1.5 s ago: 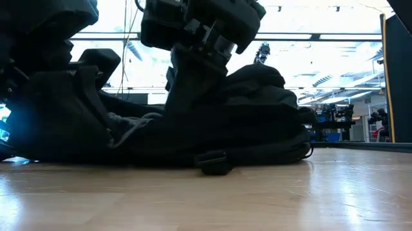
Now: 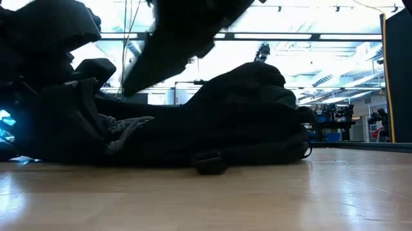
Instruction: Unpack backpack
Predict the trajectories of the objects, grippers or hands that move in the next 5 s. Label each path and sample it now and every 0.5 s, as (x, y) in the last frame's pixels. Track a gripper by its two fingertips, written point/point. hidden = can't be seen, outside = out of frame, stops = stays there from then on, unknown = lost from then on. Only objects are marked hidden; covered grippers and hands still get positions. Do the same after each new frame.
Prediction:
black backpack: (173, 125) (171, 125) (170, 125) (170, 124) (170, 124) (170, 124) (170, 124) (171, 124) (175, 120) (179, 117) (183, 114)
robot's left gripper: (110, 149)/(110, 149) (117, 147)/(117, 147) (116, 148)/(116, 148) (116, 148)/(116, 148) (117, 147)/(117, 147) (119, 147)/(119, 147) (119, 147)/(119, 147) (118, 147)/(118, 147) (114, 151)/(114, 151) (140, 97)/(140, 97) (151, 88)/(150, 93)
robot's right gripper: (129, 85)/(128, 94) (152, 142)/(153, 134) (157, 137)/(157, 136) (161, 136)/(160, 129) (127, 112)/(127, 104) (143, 141)/(141, 131) (146, 143)/(144, 137) (156, 129)/(156, 129) (175, 76)/(175, 76) (173, 86)/(173, 86) (170, 86)/(170, 86)

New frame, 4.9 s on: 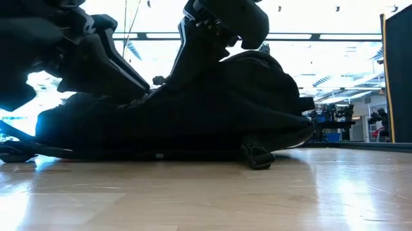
black backpack: (183, 114) (183, 114) (183, 113) (183, 113) (183, 113) (183, 113) (183, 113) (183, 113) (175, 121) (170, 121) (165, 120)
robot's left gripper: (148, 89)/(147, 92) (165, 95)/(165, 101) (166, 101)/(166, 101) (166, 100)/(166, 100) (166, 100)/(166, 100) (166, 100)/(166, 100) (166, 102)/(166, 102) (166, 101)/(166, 101) (142, 123)/(142, 123) (119, 132)/(119, 132) (108, 138)/(108, 138)
robot's right gripper: (171, 87)/(171, 87) (163, 82)/(163, 82) (159, 81)/(159, 81) (147, 79)/(146, 79) (158, 87)/(153, 82) (154, 89)/(149, 77) (151, 95)/(149, 89) (153, 84)/(153, 84) (196, 67)/(196, 67) (268, 89)/(268, 88) (253, 84)/(253, 84)

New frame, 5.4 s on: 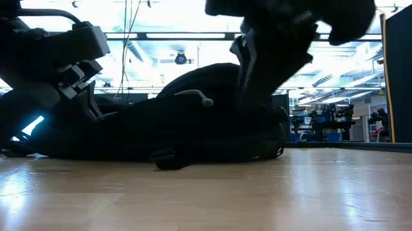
robot's left gripper: (109, 138)/(109, 138) (113, 136)/(112, 137) (131, 128)/(130, 129) (138, 124)/(138, 126) (139, 117)/(134, 128) (172, 58)/(170, 66) (190, 100)/(190, 114) (189, 115)/(189, 115) (147, 118)/(147, 118) (137, 49)/(137, 49) (232, 58)/(242, 58)
robot's right gripper: (241, 110)/(237, 109) (227, 81)/(225, 89) (220, 89)/(220, 103) (226, 108)/(225, 113) (226, 111)/(226, 111) (226, 111)/(226, 111) (226, 111)/(226, 111) (232, 106)/(232, 106) (279, 105)/(279, 105) (289, 105)/(289, 105) (280, 97)/(280, 97)

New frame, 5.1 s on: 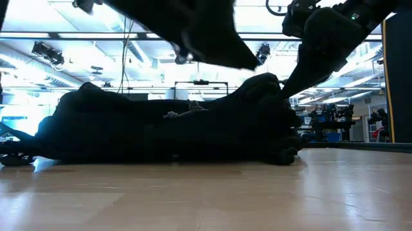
black backpack: (169, 126) (167, 126) (153, 123) (156, 105) (144, 103) (131, 108) (138, 110) stops
robot's left gripper: (241, 66)/(254, 66) (246, 98)/(252, 101) (187, 104)/(187, 104) (134, 9)/(134, 9) (110, 57)/(110, 57) (102, 77)/(102, 77) (113, 80)/(113, 80) (114, 80)/(114, 80) (114, 80)/(114, 80) (114, 80)/(114, 80) (115, 77)/(115, 77)
robot's right gripper: (281, 97)/(281, 97) (281, 97)/(281, 97) (284, 101)/(285, 101) (275, 93)/(275, 93) (263, 69)/(263, 69) (235, 109)/(235, 109) (190, 31)/(187, 30) (152, 96)/(143, 66) (136, 86)/(128, 56) (123, 76)/(119, 60) (122, 83)/(119, 71)

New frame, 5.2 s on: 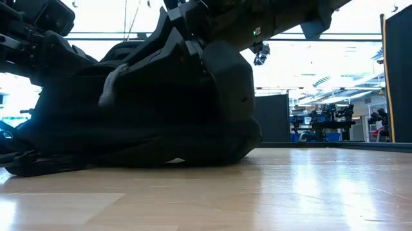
robot's left gripper: (115, 77)/(115, 77) (113, 84)/(113, 84) (130, 49)/(121, 45) (132, 55)/(113, 58) (126, 87)/(112, 99) (133, 104)/(125, 113) (137, 104)/(137, 104) (145, 101)/(145, 101) (141, 104)/(141, 104) (131, 104)/(131, 104) (131, 102)/(131, 102)
robot's right gripper: (121, 78)/(120, 75) (129, 74)/(129, 74) (136, 90)/(136, 90) (134, 86)/(134, 86) (134, 86)/(134, 86) (134, 85)/(134, 85) (126, 82)/(127, 79) (121, 74)/(121, 72) (159, 58)/(159, 58) (221, 68)/(221, 68) (229, 106)/(229, 106)

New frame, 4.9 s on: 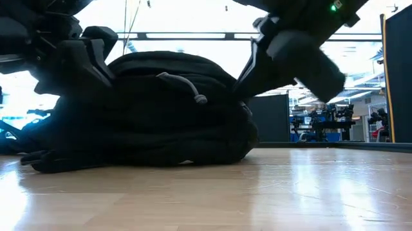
black backpack: (143, 114) (147, 113) (145, 113) (145, 114) (153, 121) (153, 121) (153, 121) (151, 122) (143, 125) stops
robot's left gripper: (129, 103)/(129, 103) (141, 100)/(141, 100) (145, 98)/(145, 98) (144, 101)/(144, 101) (126, 105)/(126, 105) (176, 47)/(175, 47) (216, 58)/(217, 73) (213, 71)/(213, 92) (201, 91)/(202, 110) (201, 97)/(202, 109) (201, 111)/(201, 111)
robot's right gripper: (232, 99)/(232, 99) (218, 112)/(219, 110) (191, 106)/(197, 107) (206, 114)/(206, 114) (257, 109)/(257, 109) (250, 104)/(250, 103) (244, 101)/(244, 101) (240, 99)/(240, 99) (233, 95)/(233, 95) (231, 94)/(231, 94) (238, 97)/(238, 97)

